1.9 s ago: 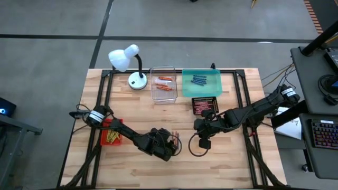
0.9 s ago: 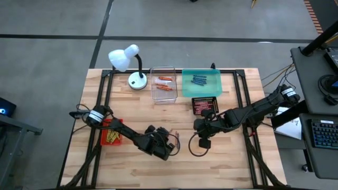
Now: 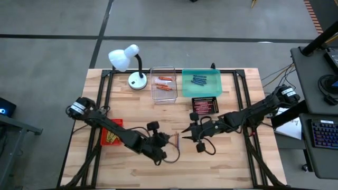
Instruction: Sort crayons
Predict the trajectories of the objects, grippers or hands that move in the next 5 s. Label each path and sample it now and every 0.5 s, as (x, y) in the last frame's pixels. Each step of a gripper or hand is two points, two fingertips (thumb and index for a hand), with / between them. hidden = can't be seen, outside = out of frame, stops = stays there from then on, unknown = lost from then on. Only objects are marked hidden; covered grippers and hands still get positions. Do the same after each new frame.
pink crayon: (170, 137) (175, 135) (177, 133) (178, 132) (178, 130) (181, 121) (188, 116) (195, 110) (198, 108) hidden (199, 110)
robot's left gripper: (169, 136)/(169, 136) (174, 134)/(174, 134) (176, 133)/(176, 133) (177, 133)/(177, 133) (177, 131)/(177, 132) (167, 119)/(169, 126) (164, 118)/(166, 124) (164, 118)/(166, 124) (163, 119)/(166, 125) (159, 126)/(162, 131) (164, 129)/(167, 133)
robot's right gripper: (182, 137)/(182, 133) (181, 136)/(180, 132) (181, 133)/(181, 129) (181, 133)/(181, 129) (181, 131)/(181, 131) (188, 117)/(188, 117) (214, 102)/(214, 102) (201, 104)/(202, 103) (201, 105)/(202, 102) (200, 108)/(200, 106) (199, 119)/(199, 117)

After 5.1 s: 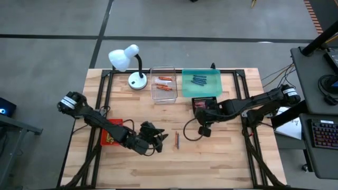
robot's left gripper: (164, 130)/(168, 134) (172, 133)/(175, 137) (173, 133)/(177, 137) (172, 133)/(176, 136) (172, 133)/(176, 137) (171, 133)/(175, 137) (171, 136)/(174, 141) (175, 142)/(175, 142) (176, 140)/(176, 140) stops

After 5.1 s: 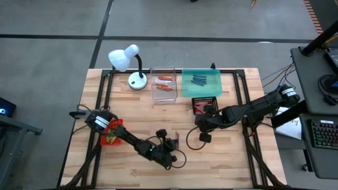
orange crayon: (176, 139) (175, 138) (174, 138) (174, 137) (174, 137) (174, 136) (172, 135) (171, 133) stops
robot's left gripper: (178, 139)/(178, 139) (176, 138)/(176, 138) (174, 137)/(174, 137) (174, 136)/(177, 142) (172, 135)/(176, 140) (172, 137)/(173, 138) (169, 135)/(169, 135) (165, 128)/(165, 128) (160, 125)/(160, 125) (160, 127)/(160, 127) (155, 119)/(155, 119)
robot's right gripper: (198, 126)/(198, 124) (198, 126)/(198, 124) (197, 126)/(197, 124) (197, 126)/(197, 124) (197, 126)/(197, 124) (196, 126)/(197, 124) (196, 126)/(196, 124) (191, 127)/(191, 125) (183, 129)/(183, 127) (174, 129)/(174, 128) (168, 130)/(168, 129)

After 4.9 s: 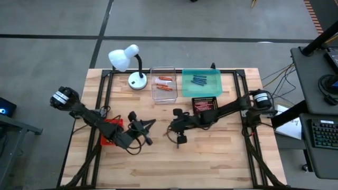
orange crayon: (169, 131) hidden hidden hidden hidden hidden (161, 81) (161, 77) (162, 79) stops
robot's left gripper: (156, 120)/(156, 120) (153, 117)/(153, 117) (153, 117)/(153, 117) (152, 116)/(152, 116) (143, 112)/(143, 112) (139, 111)/(139, 111) (132, 104)/(132, 104) stops
robot's right gripper: (168, 129)/(168, 127) (168, 133)/(167, 129) (167, 133)/(165, 129) (167, 132)/(166, 129) (166, 130)/(166, 129) (159, 106)/(159, 105) (157, 76)/(157, 76) (157, 73)/(157, 73) (159, 77)/(159, 77) (159, 78)/(159, 78) (159, 79)/(160, 75)

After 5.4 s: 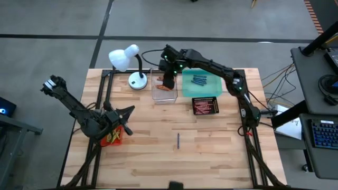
blue crayon: (178, 141) (178, 141) hidden hidden (178, 141) hidden hidden hidden hidden hidden (197, 82)
robot's left gripper: (134, 106)/(134, 106) (138, 111)/(138, 111) (138, 110)/(138, 110) (139, 112)/(139, 112) (140, 112)/(140, 112) (140, 113)/(140, 113) (140, 113)/(140, 113) (145, 120)/(145, 120) (144, 125)/(144, 125) stops
robot's right gripper: (162, 80)/(163, 77) (175, 106)/(176, 102) (177, 136)/(178, 132) (180, 139)/(182, 135) (176, 136)/(180, 134) (177, 139)/(180, 137) (178, 139)/(179, 138) (177, 139)/(177, 138) (181, 118)/(181, 118) (188, 87)/(188, 87) (197, 82)/(197, 82)

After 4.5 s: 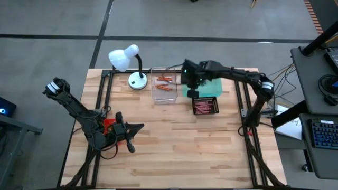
human hand: outside (230, 189)/(226, 185) (239, 187)/(234, 178) outside outside outside outside outside outside outside outside
robot's left gripper: (144, 125)/(144, 125) (143, 123)/(143, 123) (143, 120)/(143, 120) (142, 116)/(142, 116) (140, 110)/(140, 110) (129, 104)/(129, 104) (124, 100)/(124, 100) (125, 100)/(125, 100) (126, 100)/(126, 100) (129, 102)/(129, 102) (128, 99)/(128, 99)
robot's right gripper: (188, 87)/(188, 87) (197, 82)/(197, 82) (202, 79)/(202, 78) (195, 80)/(195, 78) (185, 94)/(185, 92) (194, 102)/(194, 100) (202, 104)/(201, 102) (207, 105)/(207, 103) (211, 104)/(211, 102) stops

